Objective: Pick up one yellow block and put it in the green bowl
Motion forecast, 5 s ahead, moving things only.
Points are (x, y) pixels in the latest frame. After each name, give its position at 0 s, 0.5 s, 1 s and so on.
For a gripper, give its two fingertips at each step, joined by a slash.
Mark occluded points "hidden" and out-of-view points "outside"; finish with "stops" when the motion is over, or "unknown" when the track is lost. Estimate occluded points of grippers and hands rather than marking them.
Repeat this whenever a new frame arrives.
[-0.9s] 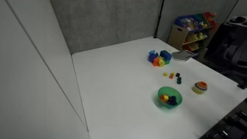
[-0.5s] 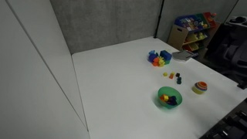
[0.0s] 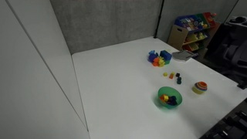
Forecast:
gripper: outside outside (228, 47)/(214, 49) (208, 54)/(195, 56) (204, 53)/(192, 56) (197, 56)/(185, 59) (183, 61)/(172, 63) (176, 65)/(166, 67) (175, 69)/(166, 71) (173, 71)/(164, 73) (171, 72)/(163, 74)

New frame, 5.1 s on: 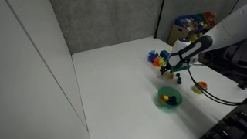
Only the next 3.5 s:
yellow block: (165, 74) (165, 74) (164, 72) (165, 68) (173, 72) (173, 79) (170, 87) (168, 95)
gripper: (171, 73)/(162, 74) (167, 73)/(163, 74) (165, 71)/(163, 72) (167, 66)/(164, 67) (175, 70)/(172, 71) (183, 80)/(178, 82) (194, 77)/(183, 80) (215, 64)/(203, 70)

